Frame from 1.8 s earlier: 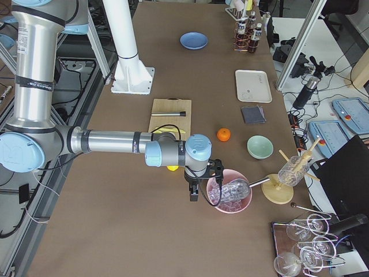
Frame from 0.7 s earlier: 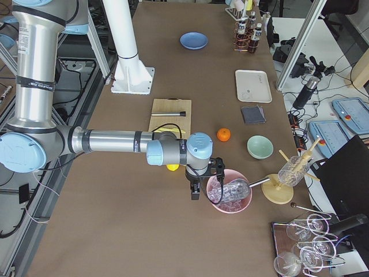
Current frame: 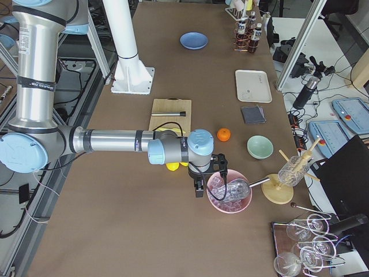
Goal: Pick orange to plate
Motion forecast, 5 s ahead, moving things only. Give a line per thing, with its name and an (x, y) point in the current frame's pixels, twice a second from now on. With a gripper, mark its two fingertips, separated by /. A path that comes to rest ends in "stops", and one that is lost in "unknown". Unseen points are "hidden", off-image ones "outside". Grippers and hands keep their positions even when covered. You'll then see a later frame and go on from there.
blue plate: (194, 40) (194, 40) (194, 40) (194, 40) (194, 40) (192, 40) (195, 46) (199, 55) (202, 65) (201, 78) (202, 80)
robot's left gripper: outside (218, 1)/(213, 5) (207, 19)/(204, 23) (201, 30)/(198, 33) (198, 31)/(195, 34) (195, 34)/(194, 35) (195, 34)/(194, 34) (201, 39)/(201, 39) (203, 59)/(203, 59) (203, 70)/(203, 70) (206, 67)/(205, 68)
robot's right gripper: (197, 174)/(199, 193) (210, 156)/(213, 173) (212, 143)/(214, 158) (212, 141)/(213, 157) (212, 141)/(214, 156) (212, 141)/(214, 156) (212, 141)/(214, 156) (212, 141)/(213, 157) (212, 141)/(213, 157) (211, 142)/(213, 157) (214, 139)/(216, 154)

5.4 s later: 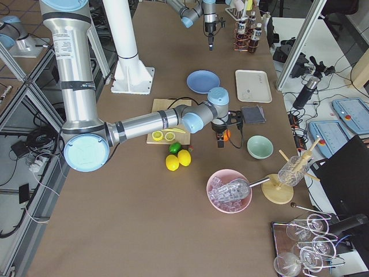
orange fruit: (224, 134) (224, 134) (224, 134) (223, 127) (223, 120) (217, 106) (207, 87) (204, 81) stops
robot's left gripper: (212, 47)/(211, 50) (216, 21)/(214, 24) (216, 13)/(214, 16) (216, 13)/(214, 15) (216, 13)/(214, 15) (216, 13)/(213, 15) (215, 13)/(213, 16) (214, 13)/(211, 16) (214, 9)/(211, 12) outside outside
robot's right gripper: (220, 132)/(221, 146) (226, 127)/(227, 140) (227, 128)/(228, 140) (224, 130)/(225, 142) (224, 124)/(224, 134) (221, 93)/(219, 101) (209, 80)/(205, 86) (206, 79)/(202, 86) (211, 75)/(208, 83) (218, 81)/(214, 91) (226, 98)/(225, 109)

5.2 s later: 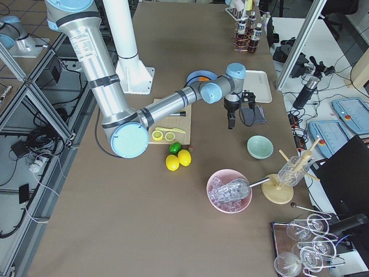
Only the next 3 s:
robot's right gripper: (229, 116)/(230, 129) (223, 156)/(228, 173) (205, 185)/(208, 206) (195, 194)/(196, 214) stops

